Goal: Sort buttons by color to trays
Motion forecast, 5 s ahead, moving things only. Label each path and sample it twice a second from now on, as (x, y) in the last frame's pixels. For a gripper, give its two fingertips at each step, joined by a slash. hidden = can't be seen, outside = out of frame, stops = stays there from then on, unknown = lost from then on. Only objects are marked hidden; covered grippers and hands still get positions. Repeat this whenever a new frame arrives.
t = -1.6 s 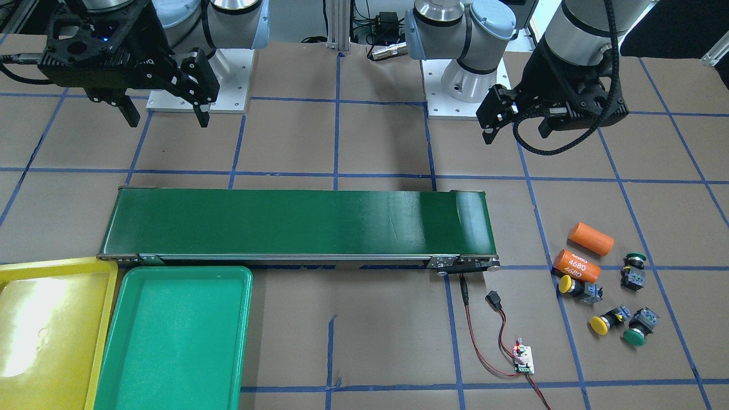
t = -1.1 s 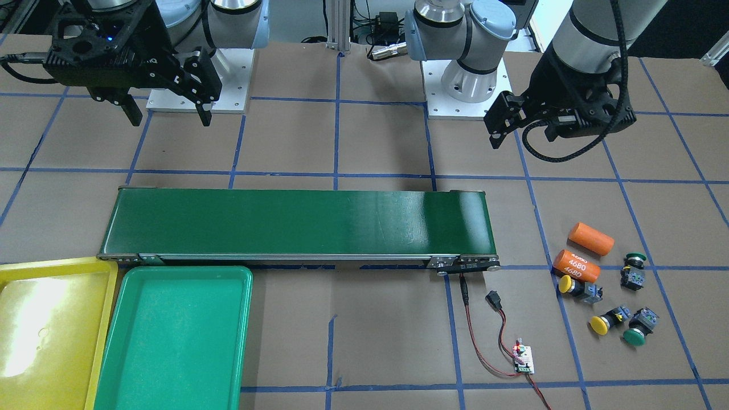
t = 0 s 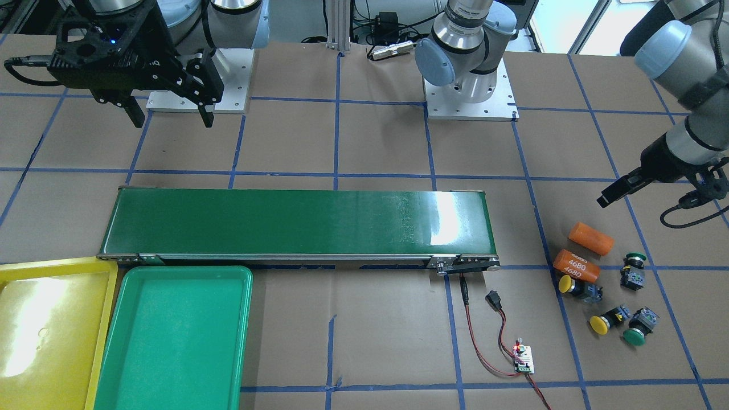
plain orange cylinder: (591, 238) (591, 238) (592, 238) (593, 236) (595, 235) (590, 233) (574, 229) (530, 230) (485, 228) (455, 218) (445, 219)
robot's left gripper: (629, 189)/(599, 203) (620, 207)/(594, 224) (611, 218)/(586, 235) (602, 223)/(579, 241) (595, 230)/(579, 243) (595, 233)/(583, 243) (575, 226)/(566, 239) (513, 228)/(505, 244) (469, 219)/(463, 236) (452, 212)/(446, 230) (458, 198)/(448, 231)

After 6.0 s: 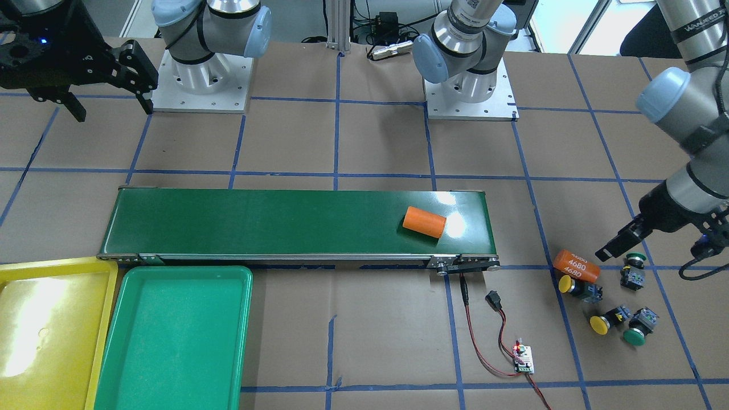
plain orange cylinder: (425, 222) (415, 221) (406, 221) (396, 221) (387, 221) (377, 221) (368, 221) (357, 221) (347, 221) (337, 221) (328, 221)
green push button: (633, 271) (633, 271) (633, 271) (633, 271) (633, 270) (631, 262) (629, 254) (568, 233) (510, 214) (484, 219) (457, 223)
robot's left gripper: (616, 237)/(595, 257) (667, 243)/(636, 249) (665, 260)/(631, 255) (649, 269)/(616, 261) (637, 275)/(615, 269) (630, 263)/(615, 261) (623, 254)/(606, 251) (564, 238)/(546, 231) (515, 222)/(501, 210) (476, 227)/(465, 213) (451, 226)/(440, 211)
robot's right gripper: (150, 112)/(89, 118) (148, 124)/(89, 131) (172, 146)/(122, 158) (196, 143)/(150, 159) (210, 141)/(170, 168) (203, 140)/(181, 180) (194, 166)/(180, 207) (192, 189)/(180, 227) (195, 195)/(187, 230) (199, 191)/(193, 227) (201, 191)/(194, 226)

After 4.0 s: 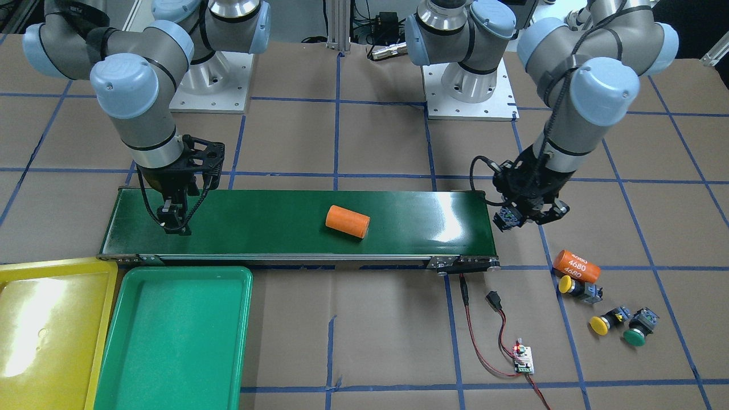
plain orange cylinder: (347, 221) (338, 221) (329, 221) (320, 221) (313, 221) (304, 221) (294, 220) (284, 220) (274, 220) (265, 220) (255, 220)
orange cylinder marked 4680: (576, 266) (576, 266) (576, 266) (576, 266) (576, 266) (576, 266) (576, 266) (576, 266) (571, 263) (554, 253) (538, 244)
green push button: (513, 214) (486, 218) (459, 222) (438, 226) (431, 226) (424, 226) (414, 226) (404, 226) (394, 226) (385, 226) (376, 226)
robot's left gripper: (520, 223)/(505, 211) (477, 227)/(466, 213) (453, 226)/(443, 212) (460, 227)/(433, 198) (547, 236)/(508, 213) (605, 245)/(566, 237) (604, 244)/(575, 255) (592, 246)/(572, 267) (585, 253)/(566, 273) (579, 258)/(569, 269) (546, 239)/(536, 252)

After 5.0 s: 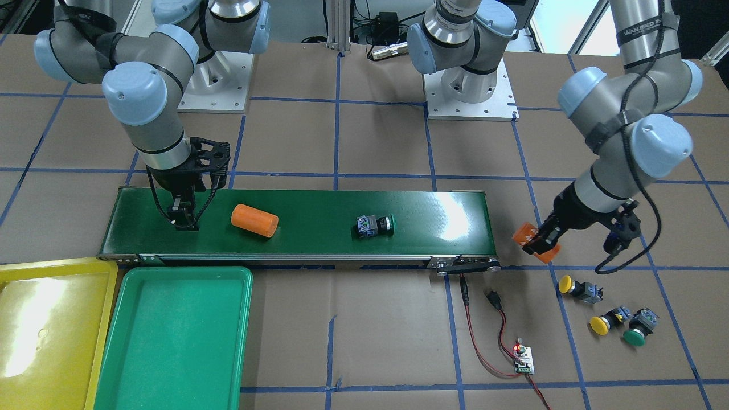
plain orange cylinder: (254, 220) (246, 219) (237, 219) (229, 219) (220, 219) (211, 218) (202, 216) (193, 213) (183, 212) (172, 212) (162, 212)
orange cylinder marked 4680: (536, 243) (503, 235) (470, 227) (443, 221) (433, 222) (423, 223) (414, 223) (404, 222) (395, 222) (386, 221) (378, 220)
green push button: (375, 226) (366, 226) (358, 226) (350, 226) (341, 226) (331, 226) (321, 226) (311, 226) (302, 225) (292, 225) (283, 224)
yellow push button: (580, 288) (580, 288) (580, 288) (580, 288) (580, 288) (580, 288) (580, 288) (580, 288) (565, 271) (542, 245) (507, 226)
robot's left gripper: (538, 237)/(529, 251) (466, 227)/(458, 244) (451, 214)/(440, 241) (481, 211)/(462, 242) (592, 238)/(565, 260) (627, 262)/(598, 281) (613, 279)/(589, 302) (602, 282)/(582, 306) (589, 289)/(582, 299) (575, 256)/(569, 266) (496, 219)/(490, 230)

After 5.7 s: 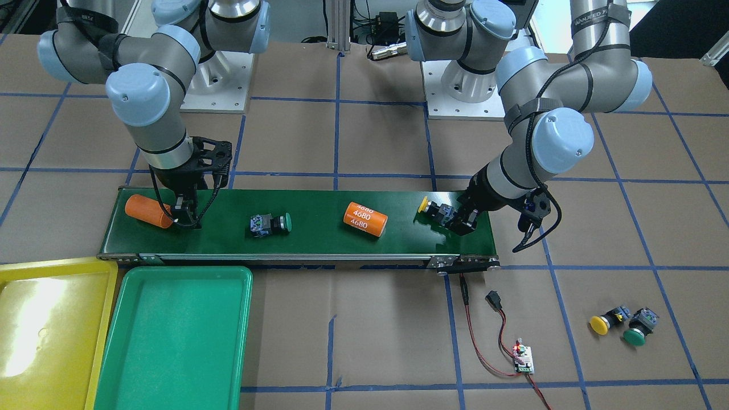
plain orange cylinder: (149, 211) (140, 211) (130, 211) (117, 211) (96, 212) (75, 213) (73, 209) (77, 204) (80, 199) (85, 191) (85, 192)
orange cylinder marked 4680: (366, 219) (356, 219) (346, 219) (336, 219) (327, 219) (318, 219) (310, 219) (302, 219) (294, 219) (283, 219) (273, 218)
green push button: (270, 224) (260, 224) (250, 224) (240, 224) (233, 224) (225, 223) (222, 223) (221, 222) (220, 222) (220, 227) (212, 227)
yellow push button: (437, 211) (428, 212) (419, 212) (410, 213) (401, 213) (391, 213) (384, 213) (377, 213) (369, 213) (357, 213) (348, 213)
yellow push button: (609, 320) (609, 320) (609, 320) (609, 320) (609, 320) (609, 320) (608, 318) (606, 315) (602, 310) (573, 274) (526, 255)
robot's left gripper: (461, 202)/(450, 228) (521, 207)/(509, 240) (602, 230)/(596, 261) (611, 255)/(622, 291) (638, 281)/(665, 320) (616, 301)/(640, 341) (600, 301)/(618, 336) (592, 307)/(601, 331) (590, 308)/(595, 323) (561, 274)/(563, 290) (476, 224)/(475, 239)

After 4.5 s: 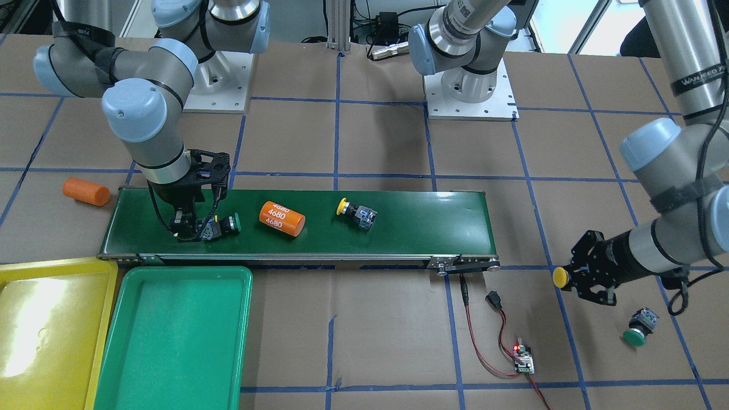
orange cylinder marked 4680: (282, 219) (273, 218) (264, 218) (255, 217) (248, 217) (240, 217) (232, 216) (222, 216) (212, 216) (206, 215) (199, 213)
green push button: (220, 227) (212, 227) (204, 227) (196, 234) (189, 257) (182, 280) (180, 290) stops
yellow push button: (357, 213) (348, 213) (339, 212) (331, 212) (324, 212) (317, 212) (308, 212) (298, 212) (287, 212) (279, 211) (271, 211)
yellow push button: (573, 273) (526, 255) (479, 237) (442, 223) (436, 223) (429, 223) (421, 223) (411, 223) (401, 223) (393, 223) (385, 223)
robot's left gripper: (561, 274)/(563, 289) (475, 224)/(474, 239) (442, 219)/(442, 232) (444, 211)/(447, 243) (551, 234)/(558, 274) (635, 259)/(643, 302) (675, 296)/(693, 339) (666, 304)/(691, 345) (641, 295)/(668, 334) (633, 304)/(660, 341) (627, 318)/(647, 342)
robot's right gripper: (201, 201)/(197, 237) (202, 202)/(199, 237) (203, 213)/(201, 231) (191, 233)/(190, 246) (183, 266)/(181, 280) (184, 275)/(181, 298) (180, 260)/(175, 300) (179, 232)/(174, 271) (185, 203)/(180, 240) (195, 189)/(188, 224) (199, 188)/(192, 223)

